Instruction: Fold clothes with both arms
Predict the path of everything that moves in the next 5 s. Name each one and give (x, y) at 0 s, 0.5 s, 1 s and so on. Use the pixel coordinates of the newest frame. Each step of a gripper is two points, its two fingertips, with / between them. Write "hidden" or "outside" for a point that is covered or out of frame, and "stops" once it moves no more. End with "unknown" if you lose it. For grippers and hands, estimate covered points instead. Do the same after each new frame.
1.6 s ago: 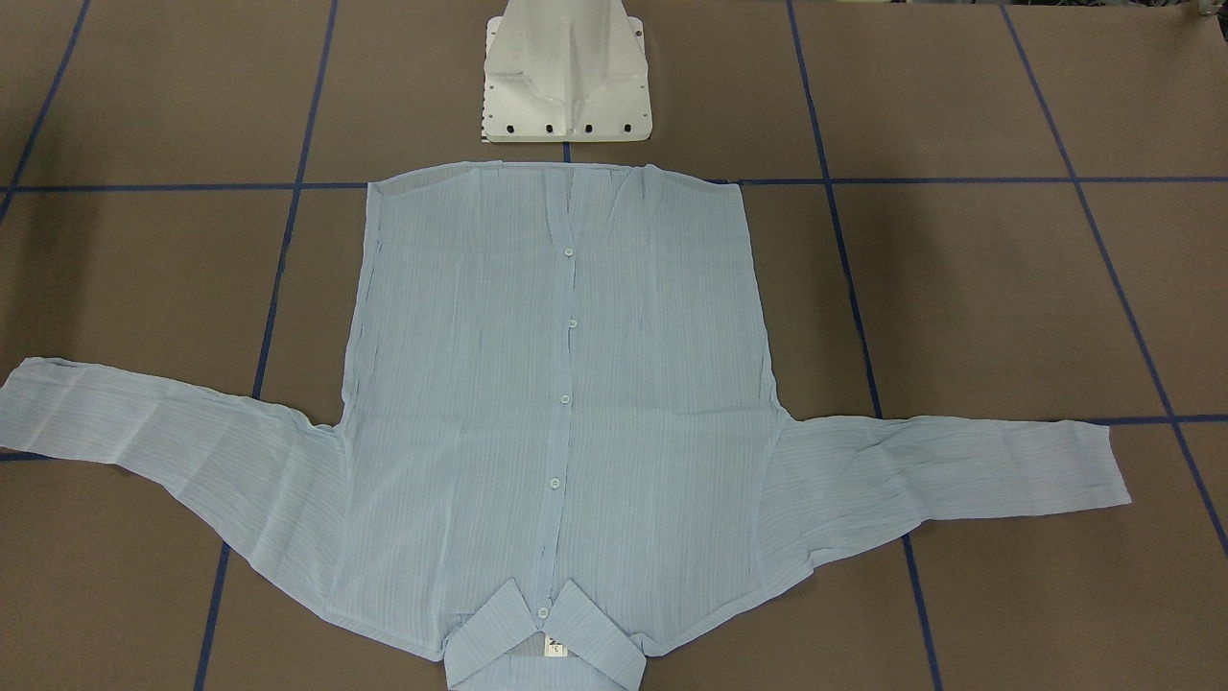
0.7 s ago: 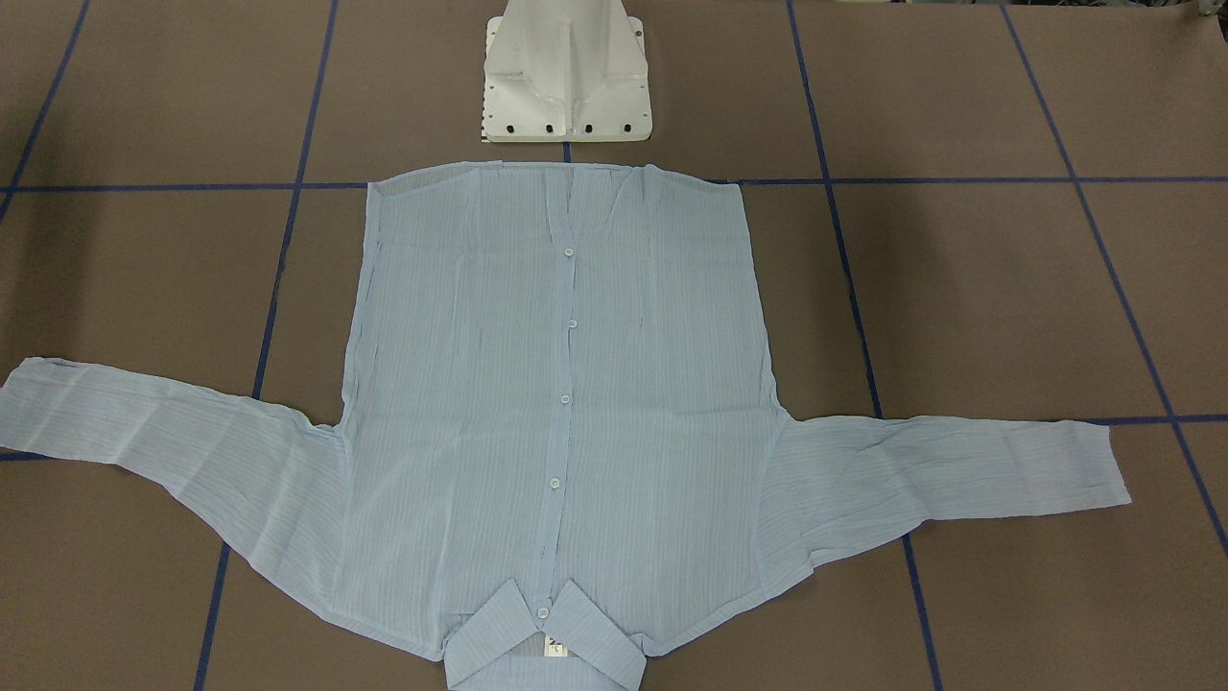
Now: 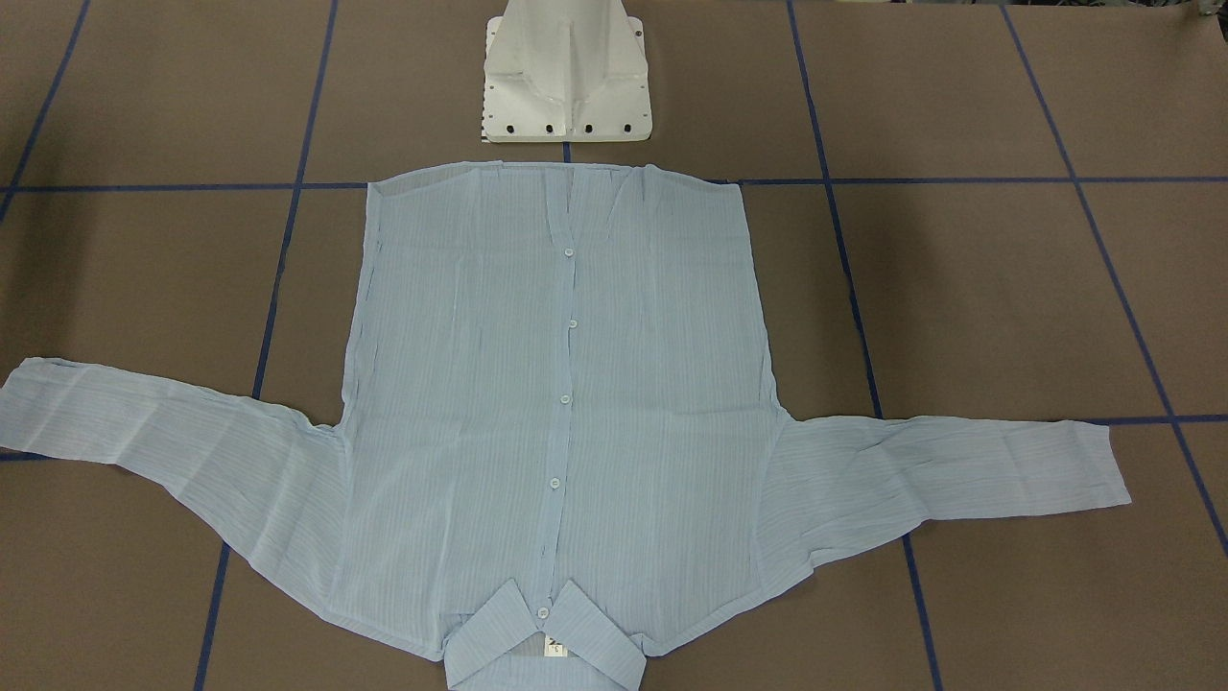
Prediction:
robot's right gripper: outside outside outside (32, 361)/outside (42, 370)/outside (45, 375)/outside (39, 377)/(2, 379) (29, 378)/outside (34, 379)/(3, 380) (26, 380)/(4, 381) (0, 386)/outside

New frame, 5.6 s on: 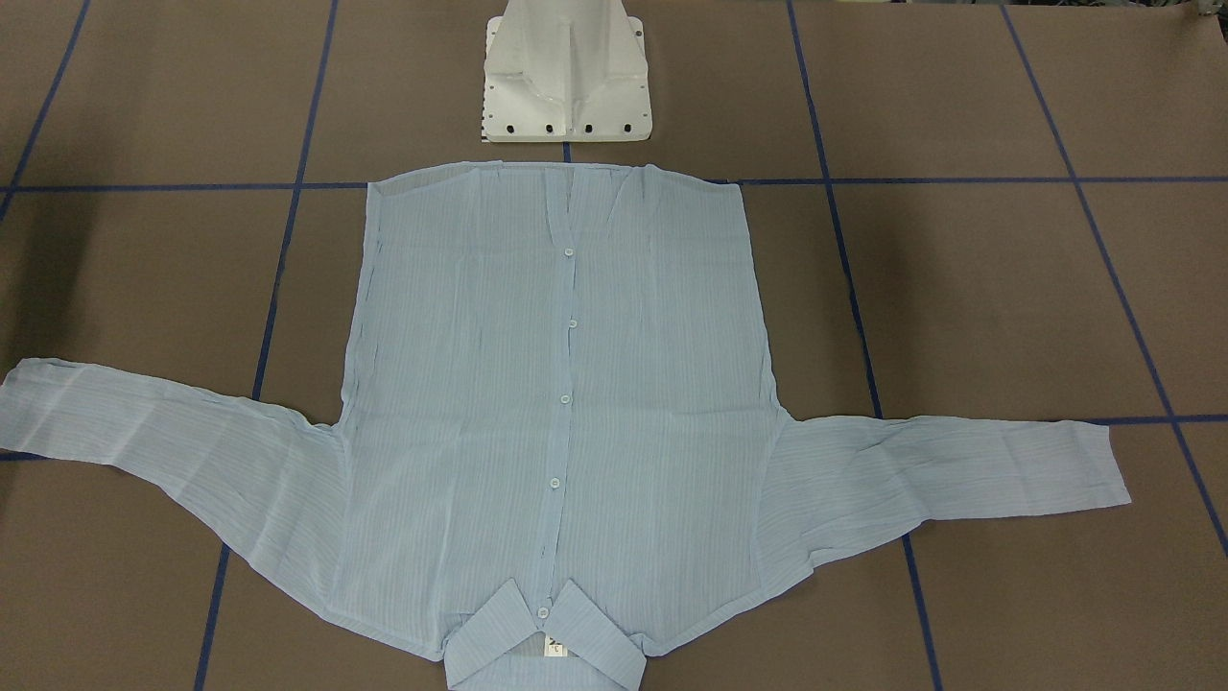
light blue button-up shirt: (547, 428) (547, 428) (547, 428) (547, 428) (547, 428) (547, 428) (560, 428) (585, 427) (599, 426) stops
robot's right gripper: outside (19, 384)/outside (34, 382)/outside (29, 383)/(3, 384) (19, 384)/(18, 384) (28, 381)/(27, 381) (104, 383)/(103, 383) (313, 402)/(312, 402) (503, 420)/(502, 420) (590, 429)/(589, 430) (636, 445)/(635, 445)

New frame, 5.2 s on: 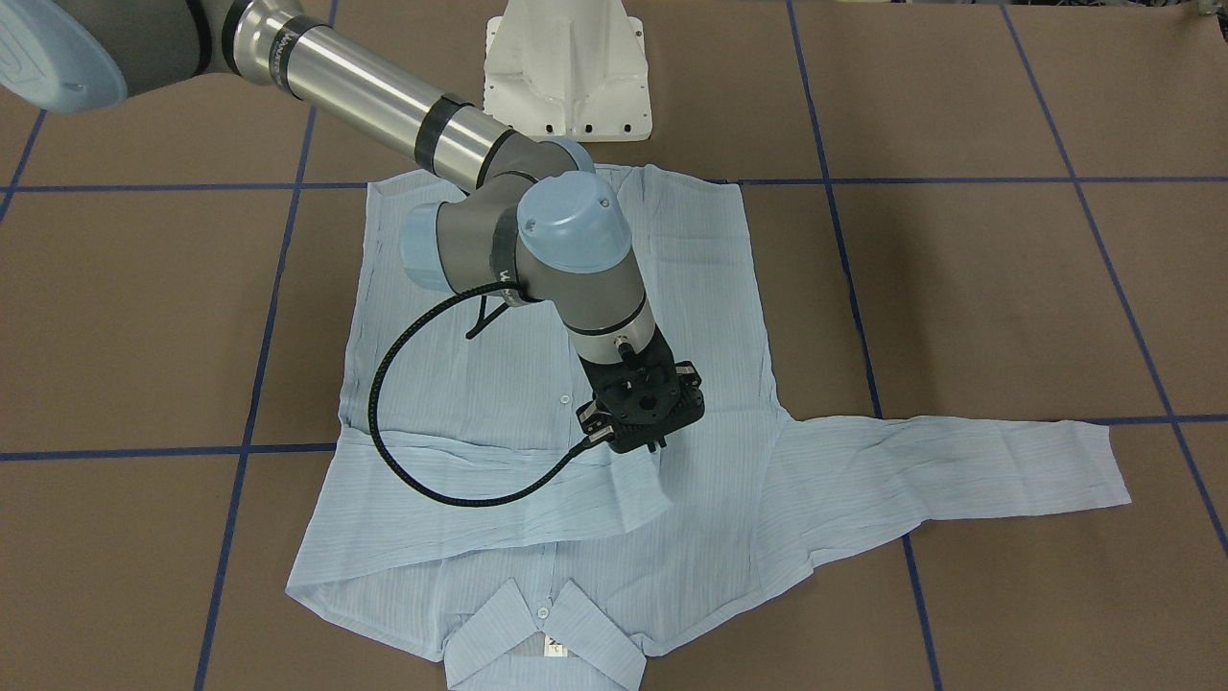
robot's left gripper: outside outside outside/(1175, 350) (1154, 393)/(1095, 394) (1146, 413)/(1093, 418) (1131, 423)/(1090, 428) (1114, 426)/(1078, 432) (1112, 426)/(1079, 431) (1112, 426)/(1081, 431) (1099, 429)/(1092, 430) (1092, 431)/(1091, 431)
robot's right gripper: (658, 443)/(652, 446) (707, 422)/(658, 445) (681, 409)/(604, 432) (586, 408)/(504, 427) (478, 386)/(392, 404) (426, 384)/(338, 404) (424, 384)/(336, 404) (425, 384)/(337, 403) (426, 383)/(337, 403) (424, 383)/(336, 403) (414, 385)/(326, 403)

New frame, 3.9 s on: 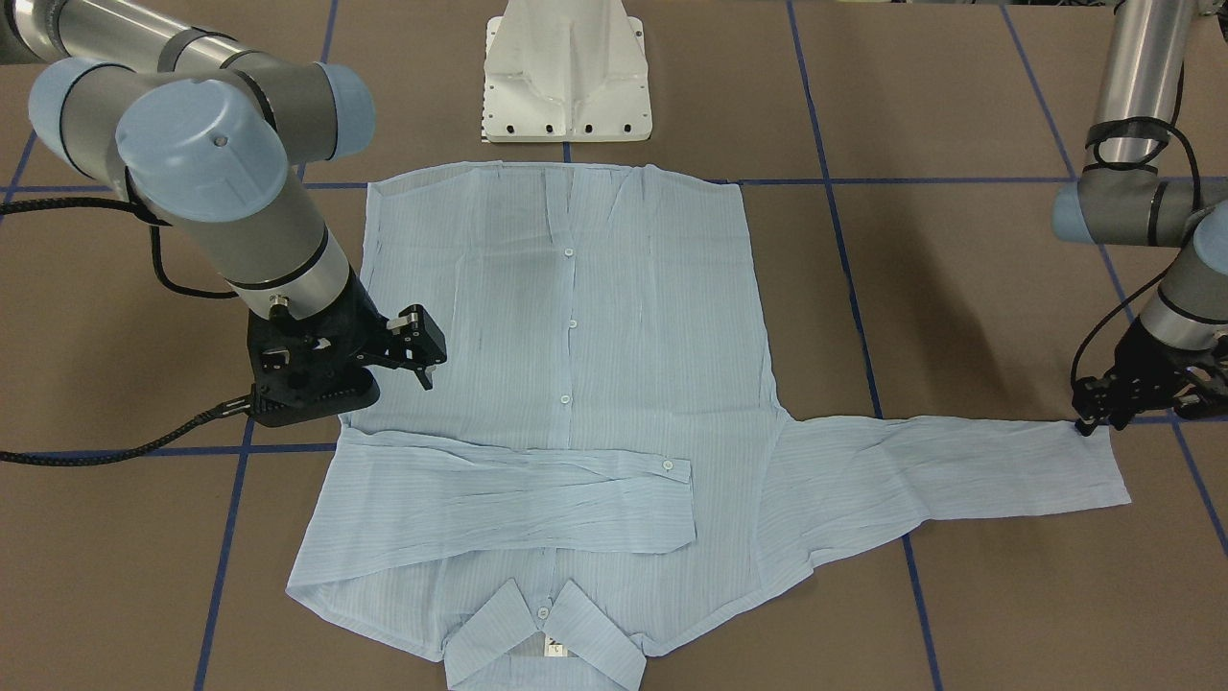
light blue button-up shirt: (601, 426) (601, 426) (601, 426) (600, 426) (589, 425) (573, 422) (555, 418) stops
robot's left gripper: (1113, 426)/(1080, 431) (1103, 428)/(1089, 430) (1093, 431)/(1092, 431) (1086, 432)/(1086, 432) (1023, 435)/(1022, 435) (829, 412)/(828, 412) (633, 337)/(632, 337) (575, 298)/(574, 298) (531, 308)/(530, 308) (466, 337)/(465, 337) (448, 303)/(433, 304)
robot's right gripper: (426, 383)/(337, 403) (425, 383)/(336, 402) (419, 384)/(331, 403) (347, 388)/(259, 405) (231, 385)/(138, 403) (121, 366)/(20, 387) (89, 357)/outside stops

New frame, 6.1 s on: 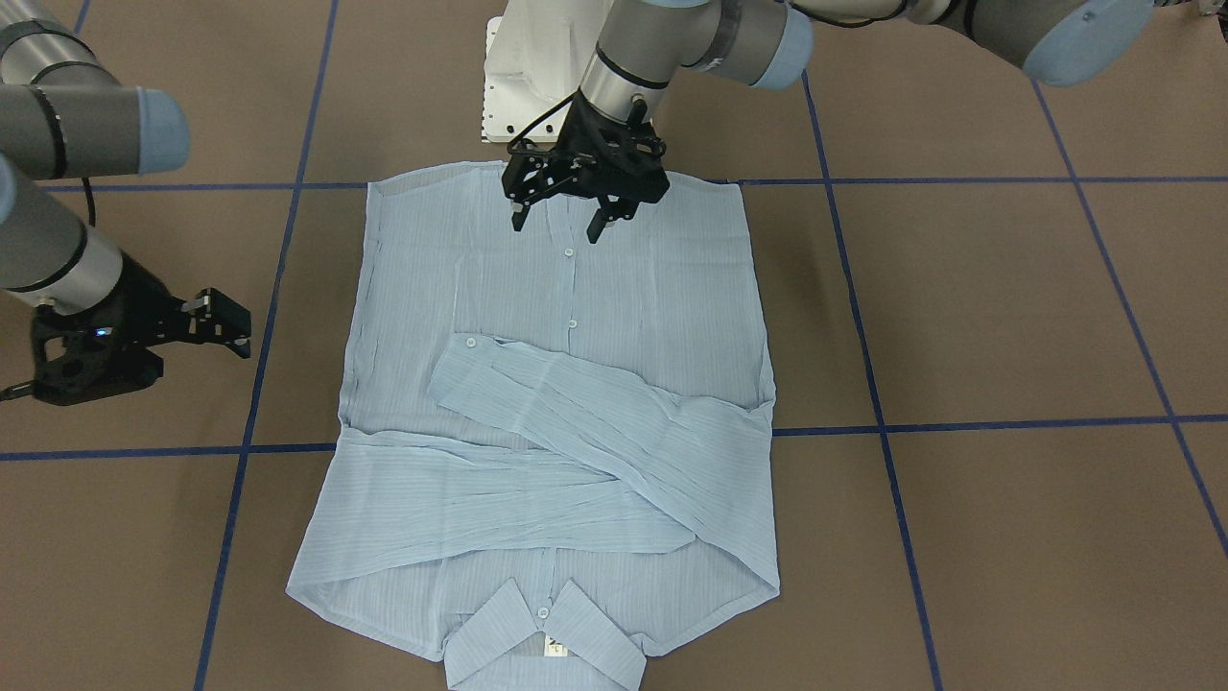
robot's left gripper: (584, 243)/(515, 231) (671, 239)/(603, 227) (688, 230)/(620, 218) (687, 229)/(619, 217) (688, 230)/(620, 218) (688, 230)/(620, 218) (688, 230)/(620, 218) (689, 230)/(621, 219) (689, 230)/(621, 219) (688, 230)/(620, 218) (712, 237)/(646, 229)
robot's right gripper: (241, 352)/(160, 370) (367, 275)/(297, 286) (403, 217)/(340, 223) (404, 214)/(344, 218) (395, 212)/(361, 214) (394, 207)/(360, 209) (390, 205)/(360, 207) (387, 202)/(366, 204) (382, 202)/(366, 203) (376, 199)/(371, 199) (382, 189)/(382, 189)

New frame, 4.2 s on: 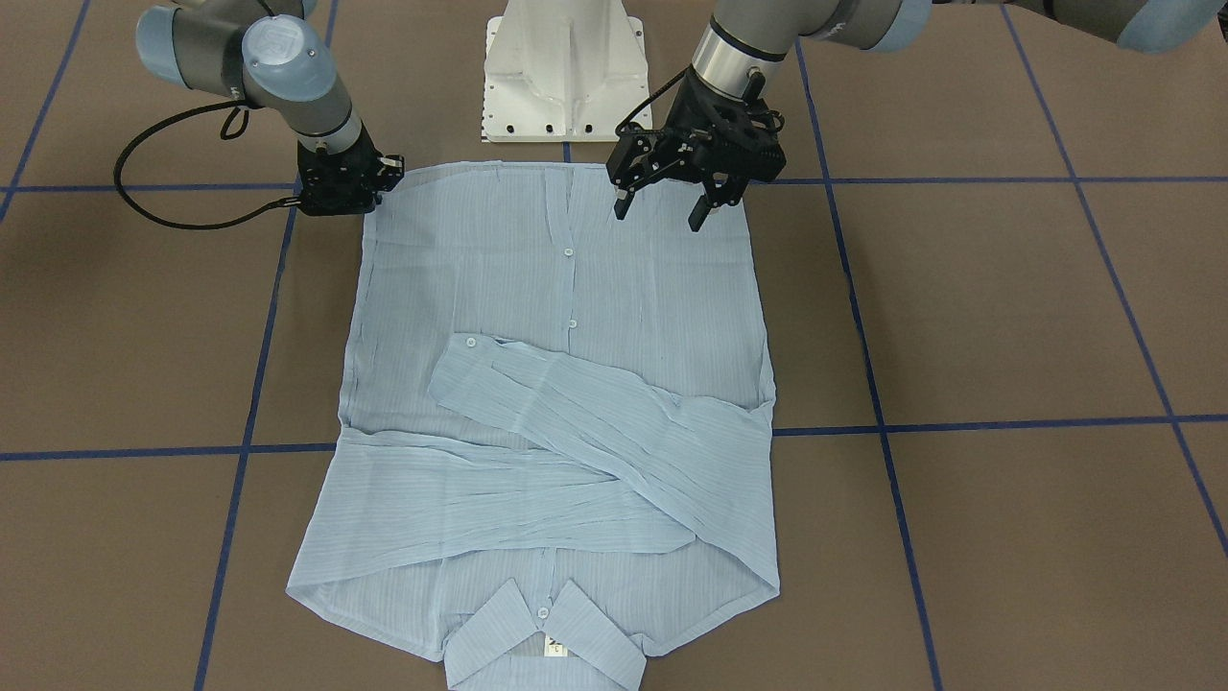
robot's left gripper: (688, 230)/(620, 218) (691, 231)/(623, 220) (735, 240)/(671, 237) (752, 222)/(694, 222) (761, 205)/(706, 206) (748, 196)/(700, 199) (749, 198)/(704, 202) (749, 201)/(713, 206) stops

